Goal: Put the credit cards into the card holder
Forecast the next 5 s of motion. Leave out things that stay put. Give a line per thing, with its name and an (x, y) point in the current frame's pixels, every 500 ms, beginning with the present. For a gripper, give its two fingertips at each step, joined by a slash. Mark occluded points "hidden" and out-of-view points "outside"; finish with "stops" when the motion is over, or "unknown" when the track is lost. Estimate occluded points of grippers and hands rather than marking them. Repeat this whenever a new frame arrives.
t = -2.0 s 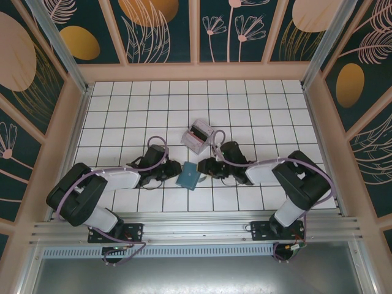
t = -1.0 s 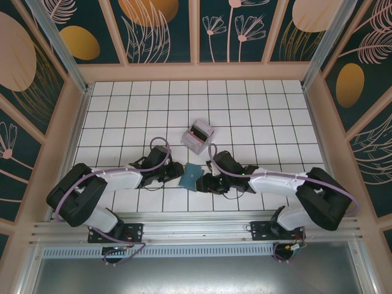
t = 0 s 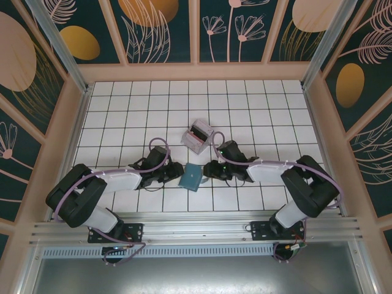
teal card holder: (191, 177) (191, 176) (192, 173) (193, 170) (194, 170) (195, 169) (196, 168) stops
robot's left gripper: (177, 174)/(182, 171) (177, 174)/(182, 171) (177, 174)/(183, 171) (179, 172)/(184, 169) (179, 171)/(184, 169) (181, 169)/(185, 167) (186, 164)/(189, 163) (189, 163)/(191, 162) (189, 163)/(191, 162) (188, 163)/(191, 162) (185, 165)/(189, 164)
robot's right gripper: (204, 173)/(210, 174) (205, 180)/(207, 180) (203, 166)/(205, 166) (205, 158)/(212, 159) (211, 168)/(213, 169) (203, 167)/(205, 168) (205, 167)/(206, 168) (209, 163)/(213, 166) (204, 167)/(208, 167) (195, 164)/(199, 164) (199, 168)/(204, 168)

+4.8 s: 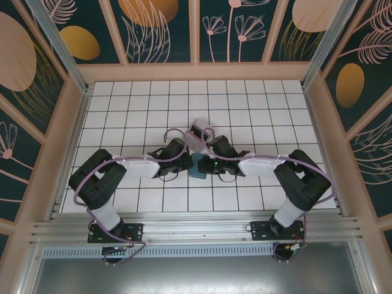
robot's left gripper: (187, 163)/(191, 162) (184, 167)/(188, 165) (188, 169)/(193, 167) (191, 167)/(195, 166) (192, 167)/(196, 166) stops
robot's right gripper: (199, 168)/(204, 168) (199, 167)/(203, 168) (199, 167)/(203, 167) (206, 158)/(212, 159) (226, 169)/(229, 171) (211, 165)/(213, 166) (209, 165)/(211, 166) (211, 163)/(213, 164) (211, 159)/(212, 160) (204, 162)/(206, 162) (204, 161)/(206, 161)

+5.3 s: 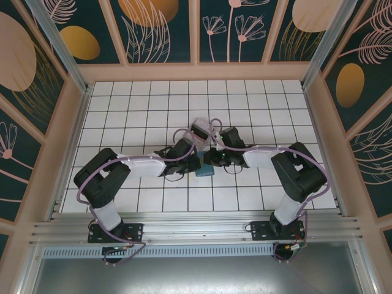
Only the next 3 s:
robot's left gripper: (194, 166)/(198, 165) (194, 166)/(198, 165) (187, 163)/(196, 161) (127, 141)/(148, 132) (90, 152)/(110, 140) (96, 145)/(117, 137) (99, 138)/(121, 131)
robot's right gripper: (203, 161)/(205, 161) (203, 161)/(204, 161) (204, 155)/(206, 155) (256, 123)/(267, 126) (278, 132)/(292, 137) (272, 133)/(288, 137) (268, 131)/(289, 135)

